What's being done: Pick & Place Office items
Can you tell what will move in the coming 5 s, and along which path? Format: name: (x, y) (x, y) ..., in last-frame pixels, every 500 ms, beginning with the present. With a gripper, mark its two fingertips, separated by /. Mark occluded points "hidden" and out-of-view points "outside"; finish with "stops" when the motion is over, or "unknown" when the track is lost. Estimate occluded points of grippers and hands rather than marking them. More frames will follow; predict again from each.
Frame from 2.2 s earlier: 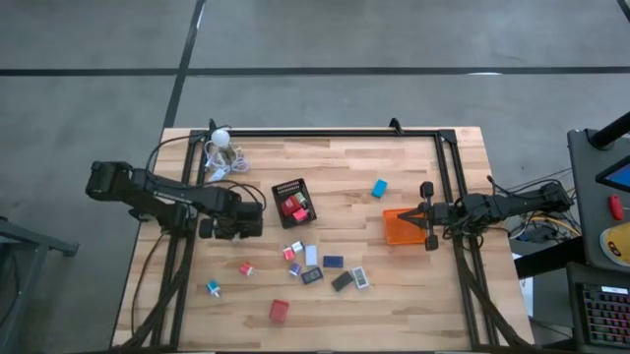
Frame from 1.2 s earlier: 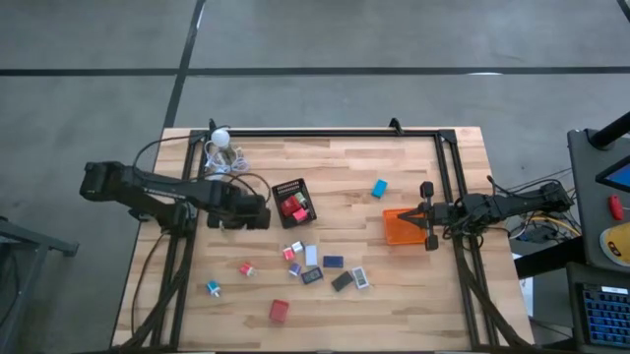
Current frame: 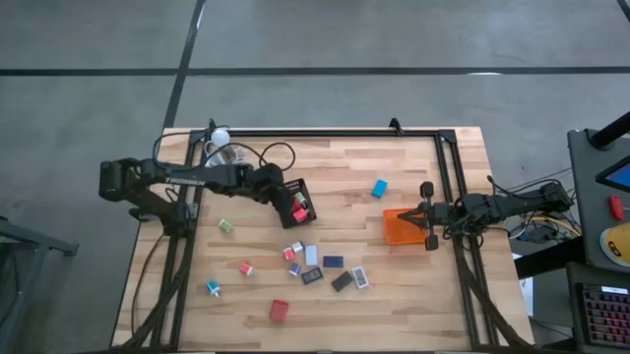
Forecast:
robot's left gripper: (280, 196)/(286, 200) (279, 198)/(285, 202) (282, 195)/(288, 199) (281, 198)/(287, 203) (281, 199)/(287, 204) (281, 199)/(287, 204) (279, 198)/(289, 205) (284, 194)/(294, 201) (293, 193)/(302, 201) (276, 210)/(286, 220) (249, 219)/(263, 223)

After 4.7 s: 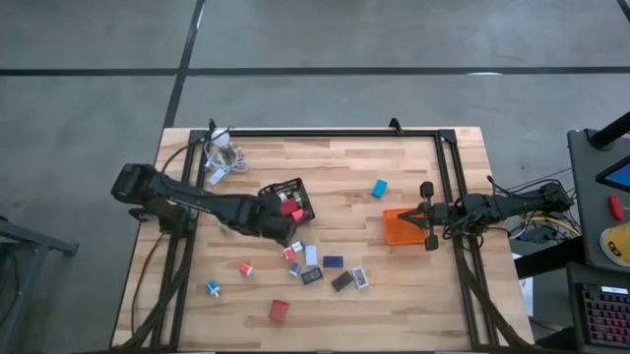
robot's left gripper: (267, 214)/(279, 221) (237, 224)/(252, 225) (222, 236)/(237, 232) (221, 235)/(233, 228) (218, 228)/(230, 221) (220, 228)/(232, 221) (220, 228)/(231, 221) (222, 228)/(231, 223) (223, 228)/(231, 223) (231, 213)/(240, 211) (265, 196)/(274, 198)

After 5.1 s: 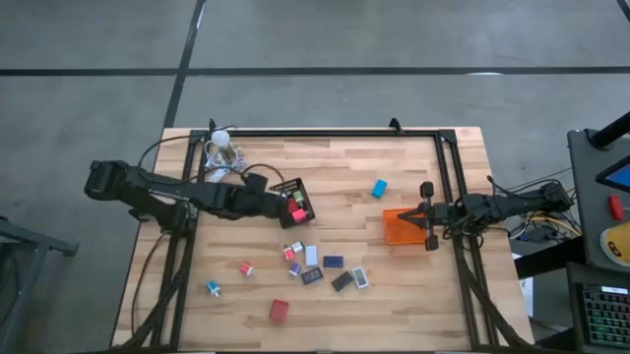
robot's left gripper: (272, 195)/(280, 197) (291, 196)/(298, 200) (294, 200)/(300, 204) (292, 199)/(302, 205) (296, 195)/(306, 202) (303, 192)/(312, 200) (294, 211)/(301, 224) (278, 234)/(282, 249) (254, 273)/(251, 290) (243, 269)/(243, 285) (247, 272)/(245, 288)

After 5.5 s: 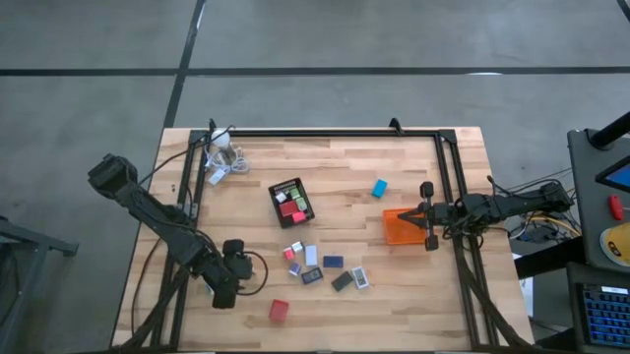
red and white stamp: hidden hidden hidden (247, 268) (247, 268) (248, 268) (249, 268) (250, 268) (257, 253) (271, 211) (285, 202)
robot's left gripper: (247, 272)/(244, 288) (247, 273)/(244, 289) (247, 273)/(244, 289) (248, 264)/(244, 280) (249, 262)/(246, 277) (250, 262)/(246, 277) (249, 265)/(247, 274) (250, 265)/(248, 274) (260, 253)/(259, 263) (271, 203)/(276, 210) (285, 198)/(290, 205)

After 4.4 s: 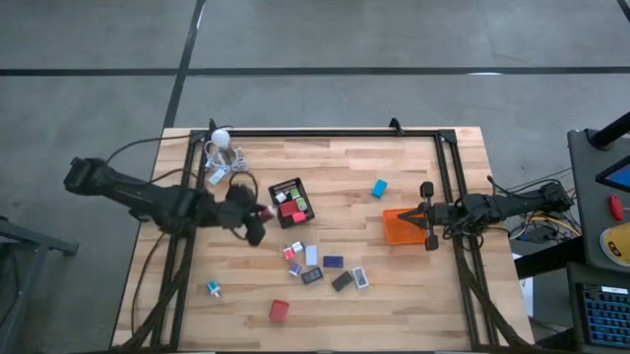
red and white stamp: (268, 213) (285, 202) (287, 204) stops
robot's left gripper: (269, 209)/(273, 216) (284, 199)/(289, 205) (288, 204)/(293, 209) (287, 204)/(292, 209) (285, 205)/(292, 211) (287, 204)/(294, 211) (286, 205)/(293, 212) (288, 204)/(294, 211) (285, 205)/(291, 213) (285, 222)/(288, 233) (275, 244)/(275, 256)

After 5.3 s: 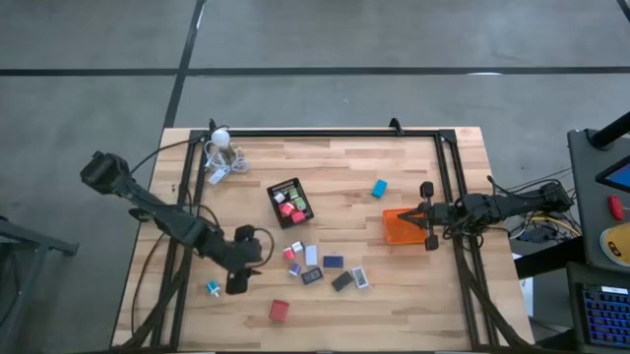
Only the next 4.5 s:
robot's left gripper: (263, 260)/(261, 273) (259, 273)/(258, 287) (256, 275)/(256, 288) (240, 296)/(236, 309) (213, 296)/(207, 308) (210, 279)/(204, 291) (221, 279)/(213, 290) stops

